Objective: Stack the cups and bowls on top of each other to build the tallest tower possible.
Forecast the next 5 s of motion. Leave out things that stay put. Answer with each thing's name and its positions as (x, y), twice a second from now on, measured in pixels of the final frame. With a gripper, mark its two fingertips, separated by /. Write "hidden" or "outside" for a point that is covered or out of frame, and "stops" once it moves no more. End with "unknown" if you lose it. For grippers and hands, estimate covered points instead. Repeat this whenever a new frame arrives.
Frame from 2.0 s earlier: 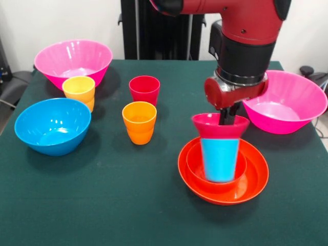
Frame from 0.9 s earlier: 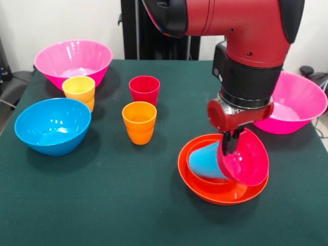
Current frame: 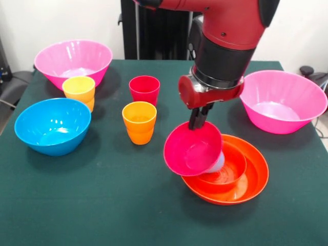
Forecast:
small magenta bowl: (193, 149) (192, 149) (191, 143) (195, 137) (215, 132) (236, 144) (230, 143) stops
light blue cup: (206, 157) (212, 156) (216, 154) (217, 154) (219, 159) (227, 161) stops
gripper: (199, 128)/(199, 128) (189, 126)/(189, 126) (192, 123)/(192, 123) (210, 123)/(210, 123) (230, 139)/(230, 139) (243, 146)/(243, 146) (244, 144)/(244, 144) (233, 132)/(233, 132) (209, 102)/(209, 102) (148, 90)/(148, 90) (139, 22)/(139, 22)

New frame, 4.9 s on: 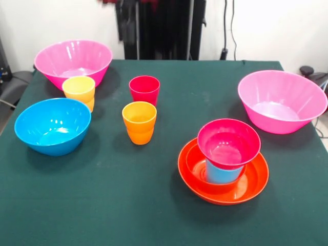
gripper: (132, 42)/(132, 42) outside (181, 10)/(181, 10) (178, 34)/(178, 34) (184, 34)/(164, 36) (177, 53)/(158, 56) (174, 69)/(157, 73) (172, 82)/(155, 86) (173, 92)/(156, 97) (166, 97)/(150, 102) (160, 105)/(144, 109)

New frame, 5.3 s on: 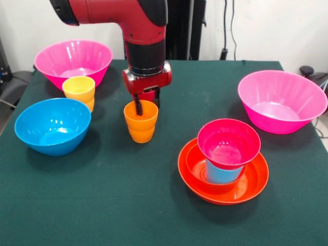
orange cup: (141, 121) (128, 115) (126, 88) (147, 55) (205, 49) (228, 58) (221, 84) (213, 102) (225, 104) (219, 111) (215, 119)
gripper: (159, 109)/(143, 113) (146, 114)/(146, 114) (142, 85)/(142, 85) (162, 51)/(162, 51) (223, 47)/(223, 47) (261, 52)/(261, 52) (238, 85)/(238, 85) (232, 102)/(232, 102) (246, 102)/(246, 102) (241, 107)/(241, 107) (233, 120)/(233, 120)

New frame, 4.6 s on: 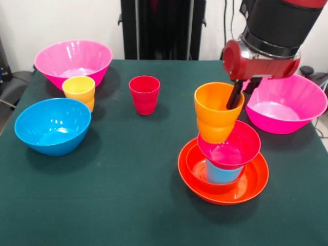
small magenta bowl: (229, 143) (229, 143) (230, 141) (232, 136) (221, 133) (217, 129) (222, 124) (223, 125) (220, 132) (201, 148) (214, 168)
light blue cup: (224, 162) (224, 162) (225, 161) (226, 161) (222, 159) (221, 158) (224, 154) (224, 155) (223, 159) (214, 159) (215, 160)
orange cup: (218, 112) (215, 120) (235, 121) (235, 122) (222, 122) (216, 119) (213, 114) (214, 115) (215, 126) (210, 141) (214, 191)
gripper: (238, 111)/(238, 111) (234, 120)/(234, 120) (255, 120)/(255, 120) (253, 122)/(253, 122) (238, 123)/(238, 123) (236, 122)/(229, 122) (240, 123)/(220, 121) (241, 124)/(221, 123) (244, 130)/(223, 128) (242, 131)/(220, 128) (242, 125)/(221, 122)

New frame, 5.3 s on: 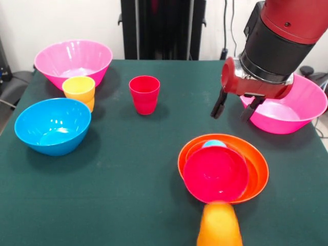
small magenta bowl: (216, 174) (190, 164) (182, 145) (194, 139) (194, 139) (193, 138) (199, 133) (209, 132) (209, 132) (200, 133) (170, 116)
gripper: (243, 121)/(222, 119) (242, 120)/(221, 117) (241, 120)/(220, 117) (236, 134)/(214, 131) (217, 154)/(194, 151) (208, 150)/(186, 147) (217, 125)/(196, 122) (237, 119)/(216, 115) (236, 127)/(216, 123) (226, 130)/(226, 130) (197, 115)/(197, 115)

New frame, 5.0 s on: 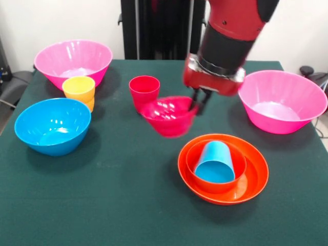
small magenta bowl: (170, 116) (135, 137) (130, 147) stops
gripper: (191, 111)/(191, 111) (139, 75)/(119, 64) (129, 72)/(108, 60) (143, 92)/(120, 82) (153, 134)/(129, 128) (167, 138)/(142, 133) (209, 143)/(182, 139) (231, 165)/(203, 162) (236, 192)/(209, 190) (236, 186)/(212, 184) (250, 165)/(226, 163)

